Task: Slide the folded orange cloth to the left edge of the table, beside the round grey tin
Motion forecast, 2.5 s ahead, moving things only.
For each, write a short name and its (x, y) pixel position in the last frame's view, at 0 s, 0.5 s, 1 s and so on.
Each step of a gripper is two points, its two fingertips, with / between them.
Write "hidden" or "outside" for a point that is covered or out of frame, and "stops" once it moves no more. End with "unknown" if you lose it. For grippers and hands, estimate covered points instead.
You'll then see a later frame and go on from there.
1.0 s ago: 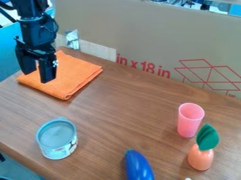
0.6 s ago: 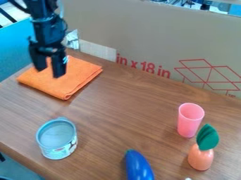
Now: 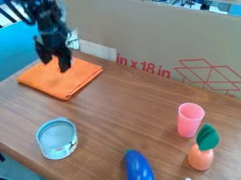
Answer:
folded orange cloth: (61, 75) (60, 75) (45, 84) (22, 102) (20, 105) (20, 105)
black robot gripper: (47, 63)/(64, 71) (63, 69)/(79, 74) (47, 78)/(64, 84) (23, 94)/(41, 101) (20, 97)/(40, 103) (23, 80)/(41, 86)

